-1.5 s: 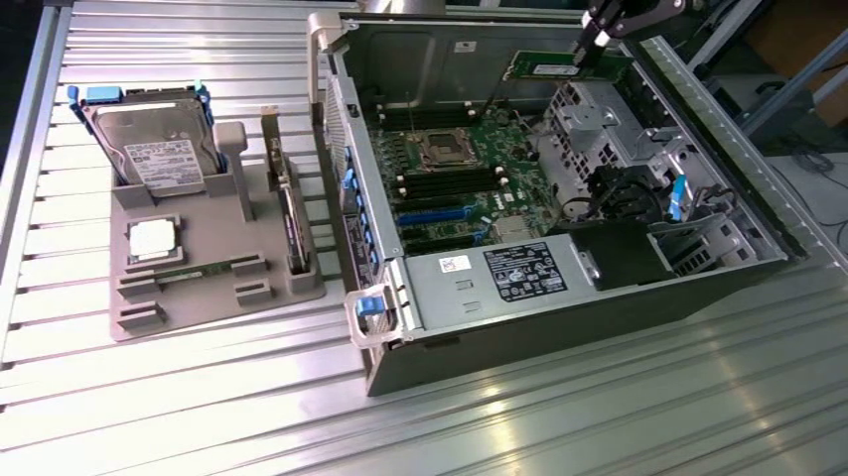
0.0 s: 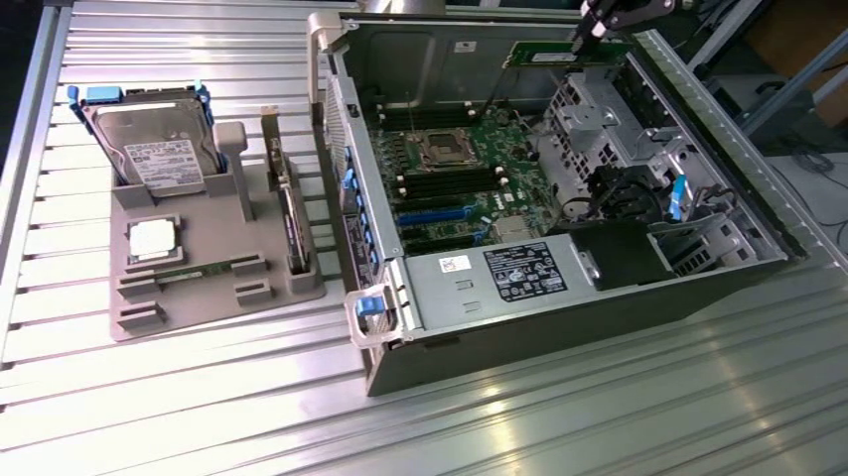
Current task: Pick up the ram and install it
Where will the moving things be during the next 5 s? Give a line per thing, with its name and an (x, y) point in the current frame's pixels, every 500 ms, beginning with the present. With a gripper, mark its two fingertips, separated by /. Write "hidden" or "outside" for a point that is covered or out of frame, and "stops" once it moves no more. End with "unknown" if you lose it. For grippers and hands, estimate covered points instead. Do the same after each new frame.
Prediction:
green RAM stick: (567, 54) (565, 58) (562, 62) (559, 67) (556, 73) (553, 80) (550, 84) (547, 87) (546, 91) stops
black robot gripper: (579, 54)/(575, 49) (576, 58)/(572, 53) (574, 62)/(570, 57) (571, 67)/(567, 62) (567, 73)/(563, 68) (563, 80)/(559, 74) (560, 84)/(556, 79) (556, 89)/(553, 83) (555, 92)/(551, 87) stops

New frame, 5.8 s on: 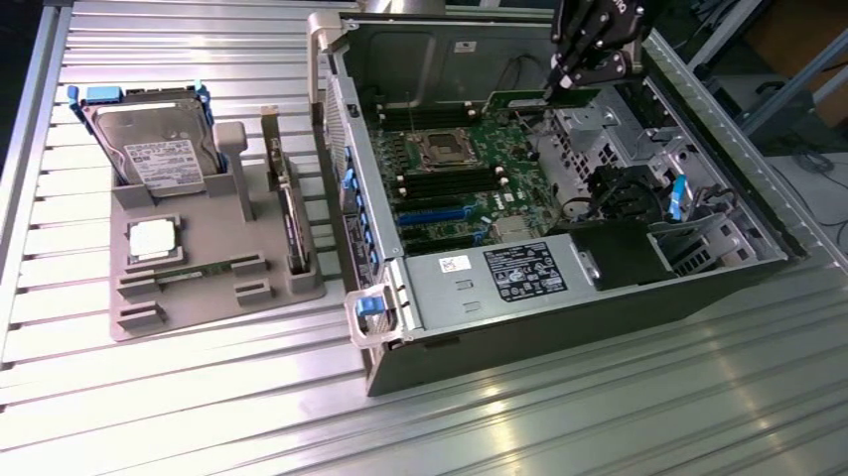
green RAM stick: (541, 100) (539, 103) (537, 106) (535, 108) (534, 111) (533, 113) (531, 115) (530, 119) (528, 122) stops
black robot gripper: (550, 102)/(546, 97) (548, 104)/(544, 99) (546, 107)/(542, 102) (545, 110)/(541, 104) (543, 112)/(539, 107) (542, 114)/(538, 109) (541, 116)/(537, 111) (539, 120)/(535, 115) (537, 124)/(533, 118) stops

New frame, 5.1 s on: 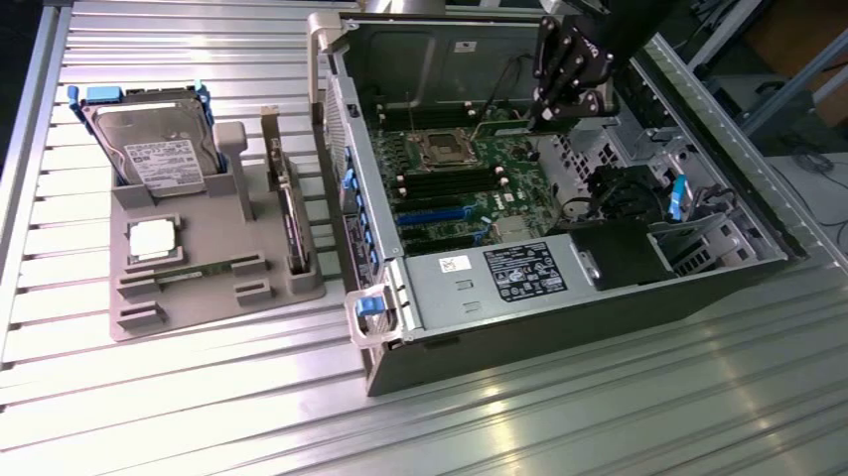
green RAM stick: (525, 128) (523, 131) (522, 134) (521, 136) (520, 138) (519, 141) (517, 143) (516, 145) (515, 148) stops
black robot gripper: (534, 130)/(530, 124) (533, 132)/(529, 127) (530, 135)/(527, 130) (529, 138)/(526, 132) (528, 139)/(525, 134) (526, 141)/(524, 136) (525, 143)/(523, 138) (524, 145)/(522, 140) (523, 148)/(520, 143) stops

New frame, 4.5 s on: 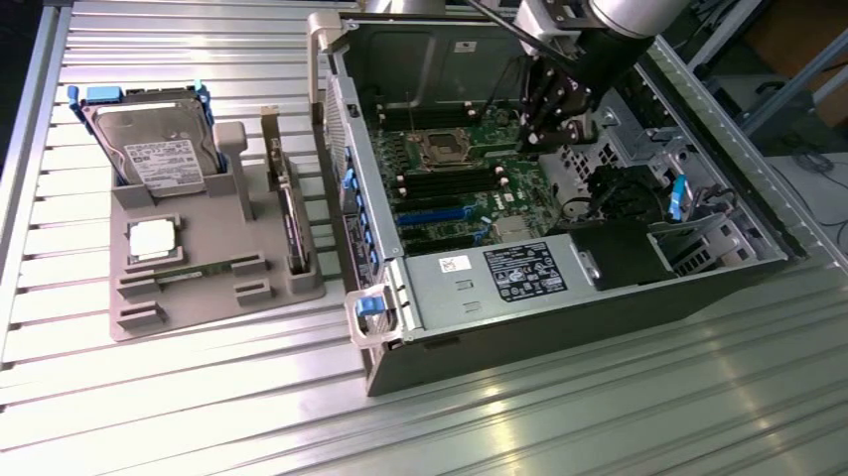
green RAM stick: (514, 149) (512, 153) (511, 156) (509, 160) (508, 163) (506, 165) (505, 168) (504, 170) (502, 173) (499, 175) (493, 176)
black robot gripper: (522, 151)/(519, 145) (520, 153)/(518, 148) (519, 156)/(516, 151) (517, 160)/(514, 155) (515, 163)/(512, 158) (513, 165)/(510, 160) (511, 168)/(509, 163) (511, 170)/(508, 165) (509, 173)/(506, 168) (506, 176)/(503, 170) (500, 177)/(498, 172)

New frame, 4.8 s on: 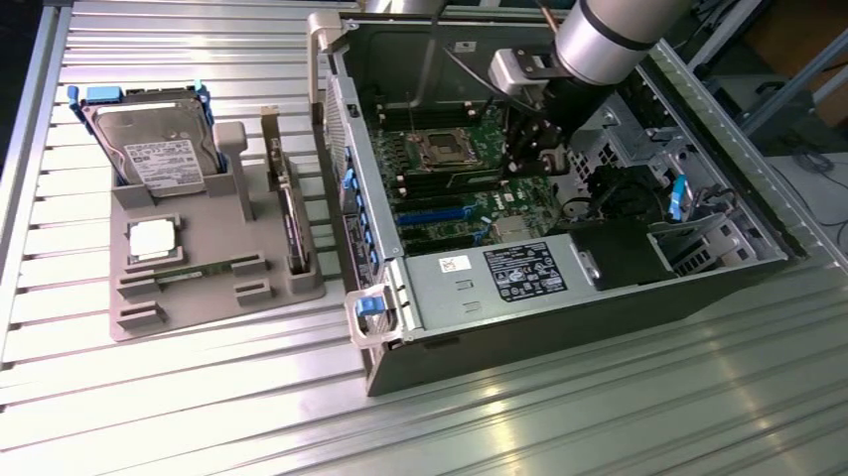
green RAM stick: (497, 176) (488, 176) (479, 177) (470, 177) (461, 177) (460, 178) stops
black robot gripper: (504, 177)/(501, 172) (495, 177)/(493, 172) (486, 177)/(484, 172) (478, 177)/(476, 172) (469, 177)/(468, 172) (468, 177)/(466, 172) stops

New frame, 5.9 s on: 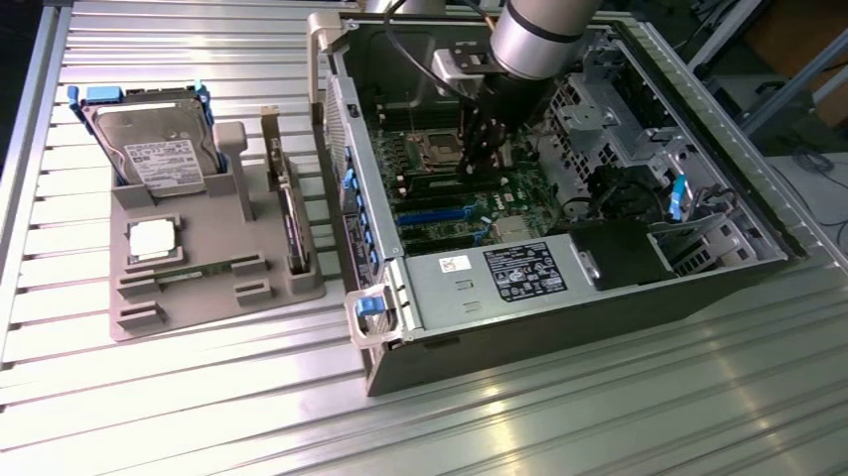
black robot gripper: (462, 180)/(461, 175) (462, 180)/(461, 175) (464, 181)/(460, 172) (469, 179)/(465, 167) (480, 173)/(477, 161) (501, 170)/(498, 158) (520, 165)/(516, 155) (532, 159)/(526, 150) (532, 158)/(527, 151) (521, 164)/(516, 158) (506, 171)/(504, 165)

